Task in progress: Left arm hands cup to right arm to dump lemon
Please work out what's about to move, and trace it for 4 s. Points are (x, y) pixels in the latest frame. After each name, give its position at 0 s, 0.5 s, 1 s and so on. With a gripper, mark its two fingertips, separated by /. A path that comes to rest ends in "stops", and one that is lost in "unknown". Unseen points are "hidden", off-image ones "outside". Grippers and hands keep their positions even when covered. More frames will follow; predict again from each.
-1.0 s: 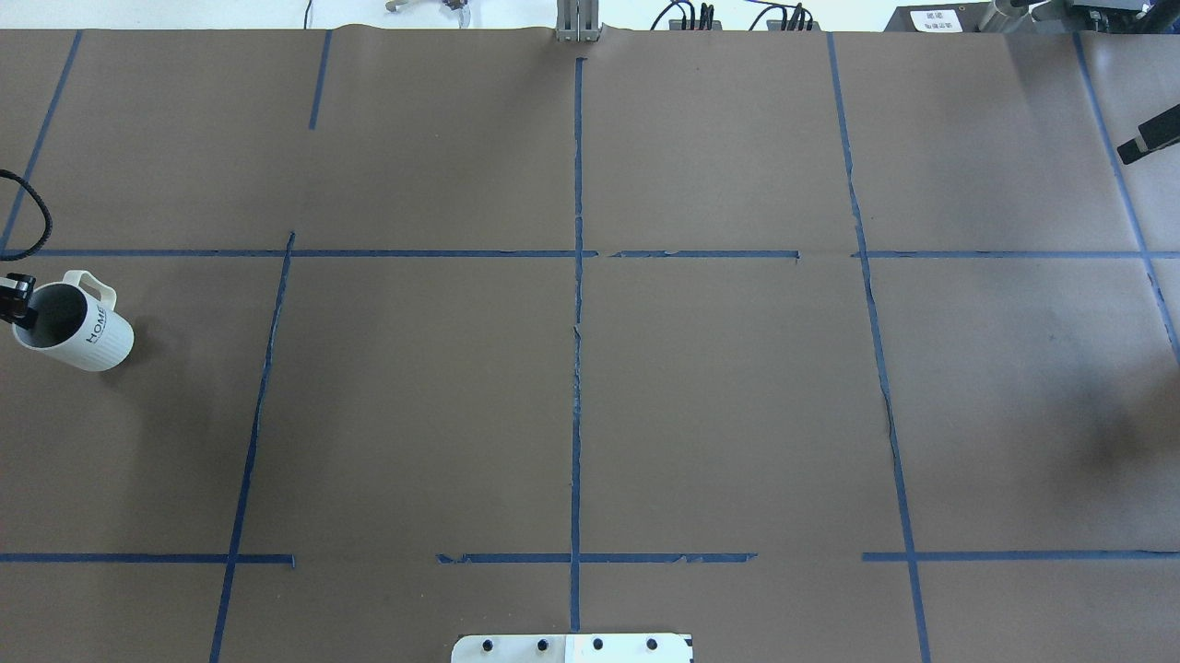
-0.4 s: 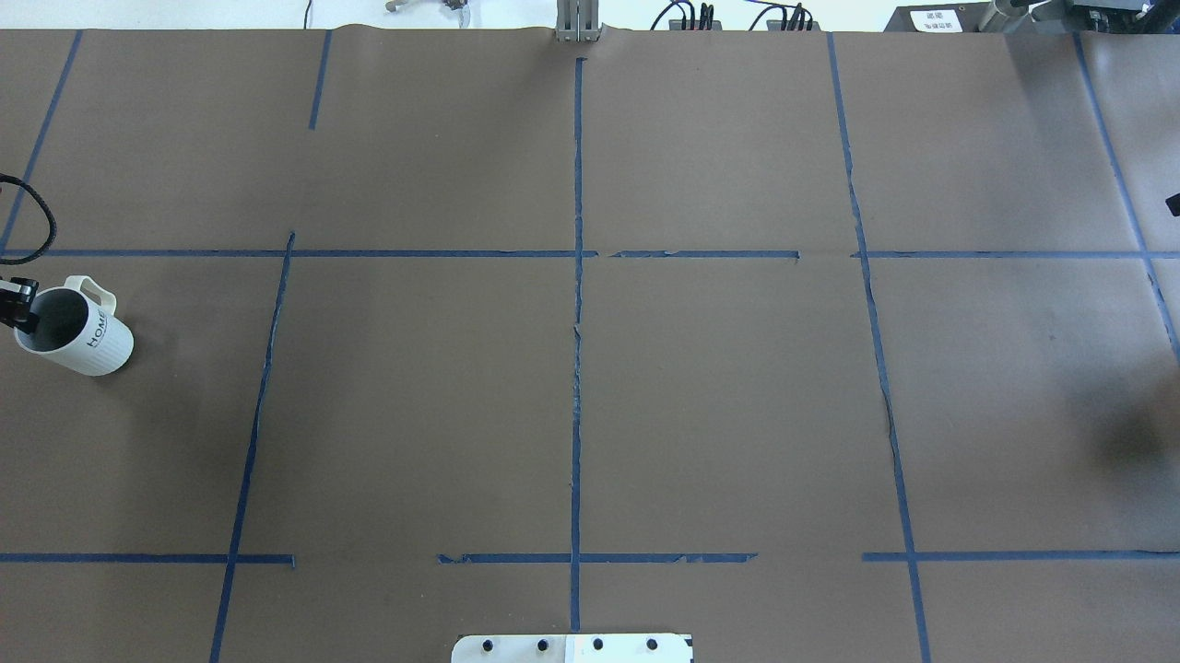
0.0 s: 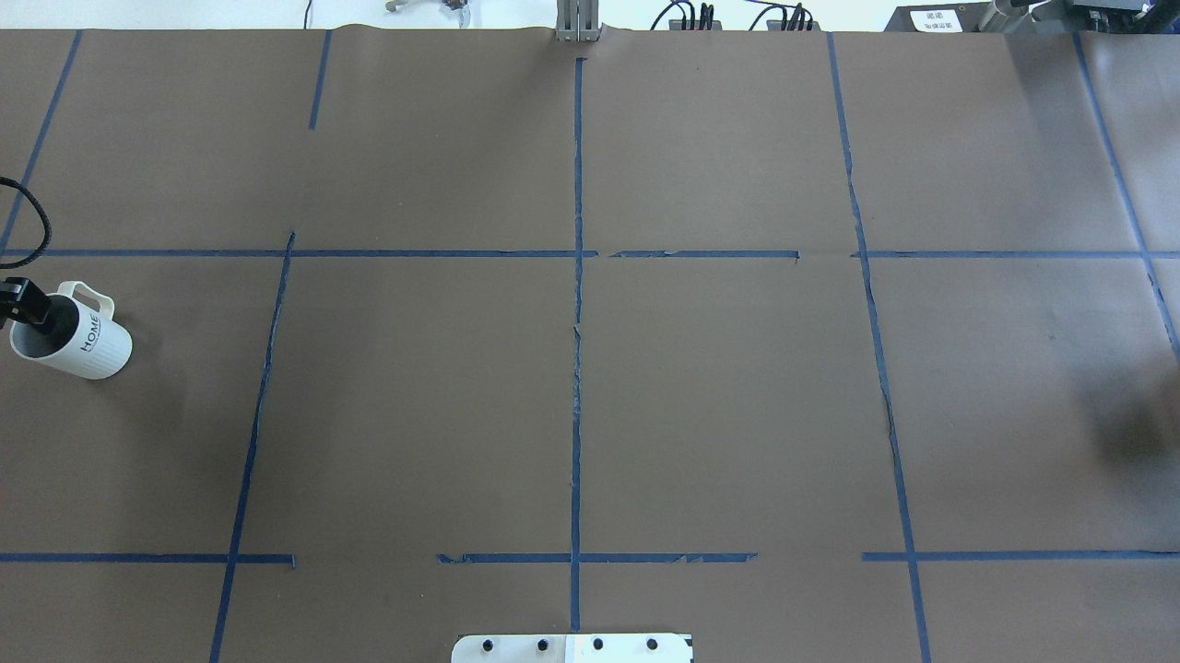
robot's left gripper: (5, 323)/(42, 326) outside outside outside outside outside stops

